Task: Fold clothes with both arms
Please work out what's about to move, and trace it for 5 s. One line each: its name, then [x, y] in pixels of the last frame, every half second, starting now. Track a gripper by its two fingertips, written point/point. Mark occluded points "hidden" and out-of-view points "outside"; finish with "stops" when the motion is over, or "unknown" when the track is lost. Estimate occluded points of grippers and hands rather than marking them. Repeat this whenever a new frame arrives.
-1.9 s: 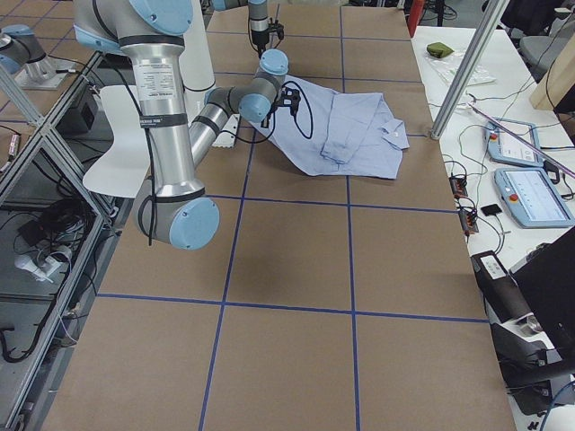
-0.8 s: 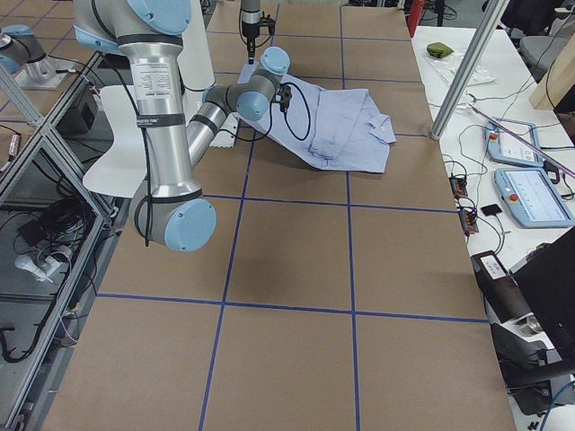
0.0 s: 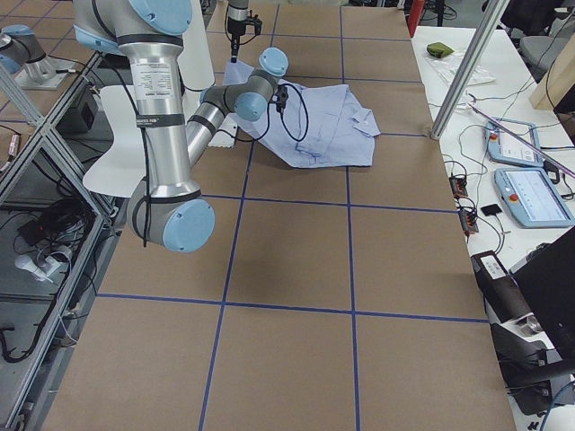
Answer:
light blue shirt: [307, 121] [312, 123] [316, 126] [321, 126] [325, 125] [330, 123] stops
robot's left gripper: [234, 62]/[234, 63] [250, 67]/[250, 67] [268, 61]/[268, 61] [285, 60]/[285, 60] [311, 60]/[311, 60] [327, 62]/[327, 62] [337, 66]/[337, 66] [342, 72]/[342, 72] stops
robot's right gripper: [241, 113]/[241, 113] [262, 125]/[262, 125] [277, 129]/[277, 129] [303, 126]/[302, 126] [323, 124]/[323, 124] [337, 129]/[337, 129] [350, 137]/[350, 137] [354, 142]/[354, 142] [355, 146]/[355, 146] [356, 144]/[356, 144] [358, 140]/[358, 144]

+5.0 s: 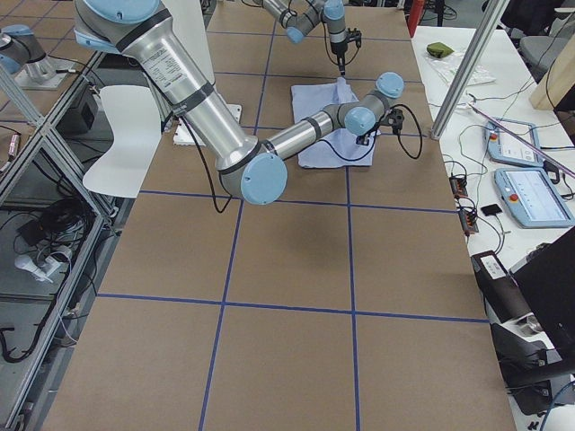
light blue shirt: [333, 125] [333, 125] [333, 125] [333, 125] [333, 125] [333, 125] [333, 125] [331, 128] [327, 132] [313, 140] [286, 153]
robot's left gripper: [343, 72]/[343, 76] [345, 63]/[346, 74] [346, 61]/[346, 73] [346, 60]/[346, 72] [346, 59]/[347, 70] [346, 58]/[347, 70] [346, 58]/[347, 70] stops
robot's right gripper: [358, 141]/[358, 144] [364, 131]/[363, 149] [348, 129]/[348, 149] [323, 145]/[322, 164] [312, 153]/[312, 170] [309, 155]/[309, 169] [307, 157]/[307, 168] [305, 162]/[305, 162] [296, 162]/[296, 162] [272, 162]/[272, 162] [231, 158]/[231, 158]

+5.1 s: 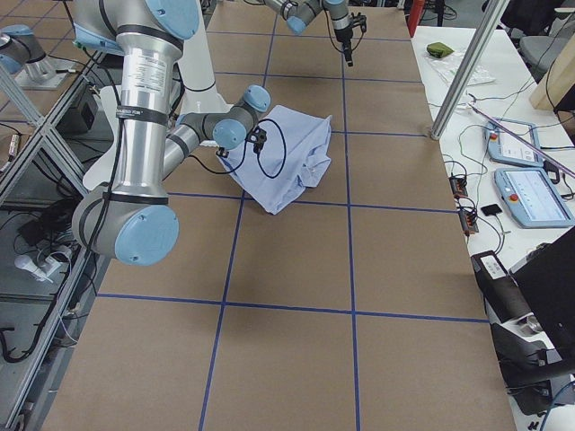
light blue shirt: [280, 156] [273, 159] [265, 162] [260, 164] [260, 164] [260, 164] [260, 164] [260, 164] [260, 164] [267, 161] [276, 157]
robot's left gripper: [350, 55]/[350, 67] [351, 55]/[351, 66] [343, 59]/[342, 70] [313, 74]/[313, 82] [279, 94]/[281, 101] [275, 102]/[277, 109] [275, 104]/[277, 112] [274, 107]/[277, 115] [274, 110]/[276, 115] [275, 111]/[275, 111] [299, 104]/[299, 104]
robot's right gripper: [222, 156]/[222, 156] [201, 149]/[201, 149] [223, 142]/[219, 152] [268, 125]/[261, 145] [288, 115]/[282, 136] [292, 112]/[286, 134] [293, 112]/[287, 134] stops

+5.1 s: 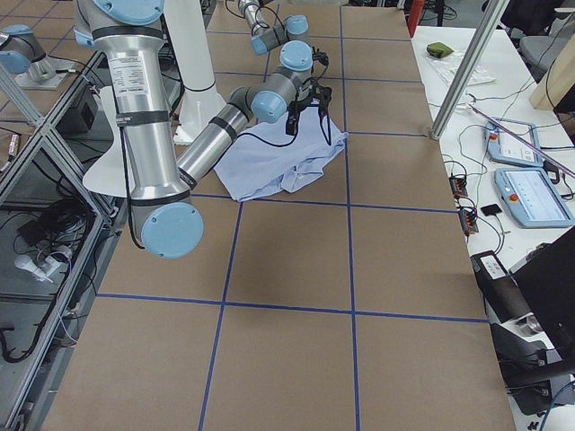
light blue shirt: [279, 156] [299, 148] [319, 141] [321, 141] stops
robot's left gripper: [306, 103]/[306, 103] [338, 99]/[338, 99] [366, 106]/[366, 107] [375, 111]/[375, 111] [377, 110]/[377, 110] [376, 100]/[379, 102] [359, 82]/[364, 85] stops
robot's right gripper: [298, 112]/[292, 134] [303, 112]/[297, 135] [305, 113]/[299, 135] [305, 113]/[299, 136] [306, 113]/[300, 136] [314, 122]/[311, 145] [317, 131]/[316, 152] [319, 135]/[319, 154] [318, 141]/[318, 160] [318, 141]/[318, 157] [316, 146]/[316, 147]

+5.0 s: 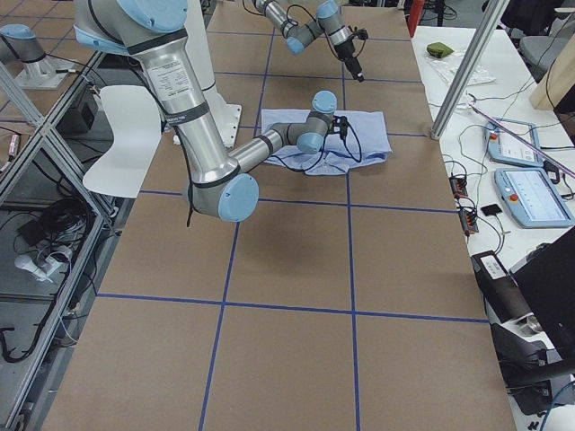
robot's left gripper: [357, 80]/[362, 82] [357, 80]/[362, 82] [357, 80]/[362, 82] [357, 80]/[362, 82] [355, 80]/[360, 83] [329, 82]/[333, 83] [298, 90]/[303, 91] [276, 101]/[283, 103] [262, 108]/[268, 112] stops
robot's right gripper: [316, 146]/[316, 147] [312, 142]/[312, 142] [311, 144]/[311, 145] [318, 137]/[318, 153] [324, 137]/[324, 157] [322, 128]/[319, 148] [311, 131]/[306, 151] stops

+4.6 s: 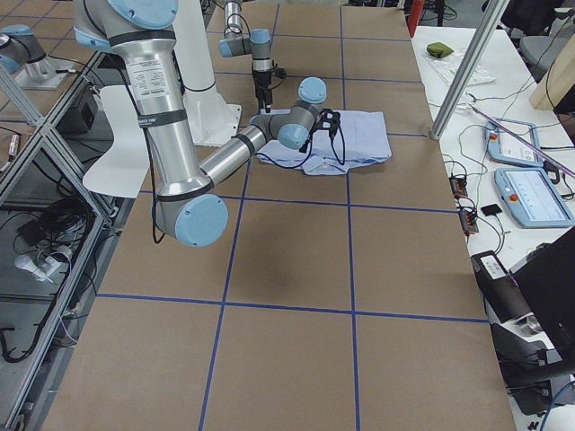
robot's right gripper: [308, 130]/[303, 150] [308, 130]/[303, 150] [308, 130]/[303, 150] [308, 130]/[303, 151] [308, 130]/[303, 151] [304, 128]/[299, 149] [286, 125]/[278, 143] [266, 130]/[256, 145] [268, 142]/[257, 155] stops

